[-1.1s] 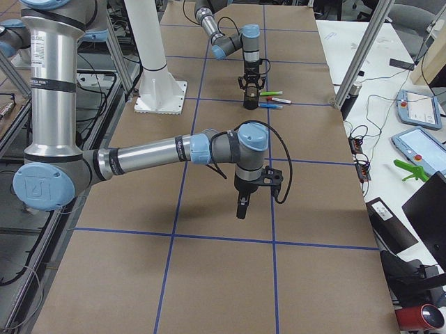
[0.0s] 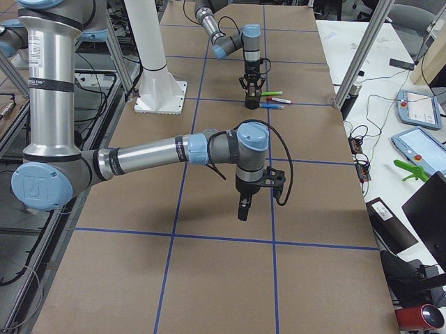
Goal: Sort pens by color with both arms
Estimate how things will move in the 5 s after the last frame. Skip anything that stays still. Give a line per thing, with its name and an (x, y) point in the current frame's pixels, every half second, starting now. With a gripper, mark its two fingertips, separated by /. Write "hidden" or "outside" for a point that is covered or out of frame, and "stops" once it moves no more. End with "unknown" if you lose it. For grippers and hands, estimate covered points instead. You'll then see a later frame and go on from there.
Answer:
yellow pen: (253, 93) (255, 91) (257, 87) (261, 81) (269, 75) (277, 70) (279, 74) (278, 82) (277, 89) stops
robot's left gripper: (249, 96)/(255, 97) (251, 96)/(253, 96) (250, 91)/(253, 91) (256, 78)/(259, 78) (262, 70)/(264, 70) (266, 69)/(268, 69) (267, 74)/(268, 75) (268, 82)/(269, 83) (268, 81)/(270, 85) (265, 66)/(267, 73) (273, 38)/(273, 47)
robot's right gripper: (247, 198)/(243, 219) (249, 197)/(245, 219) (250, 197)/(246, 219) (250, 198)/(246, 219) (250, 198)/(246, 220) (250, 198)/(246, 220) (251, 200)/(246, 221) (250, 202)/(244, 224) (243, 210)/(235, 232) (245, 199)/(239, 222) (243, 195)/(239, 219)

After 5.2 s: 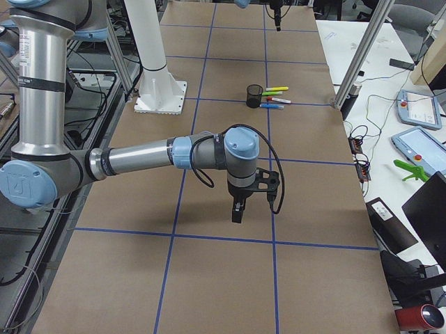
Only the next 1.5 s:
robot's left gripper: (279, 22)/(279, 30) outside/(286, 7) outside outside
robot's right gripper: (243, 197)/(238, 220) (241, 206)/(235, 229) stops

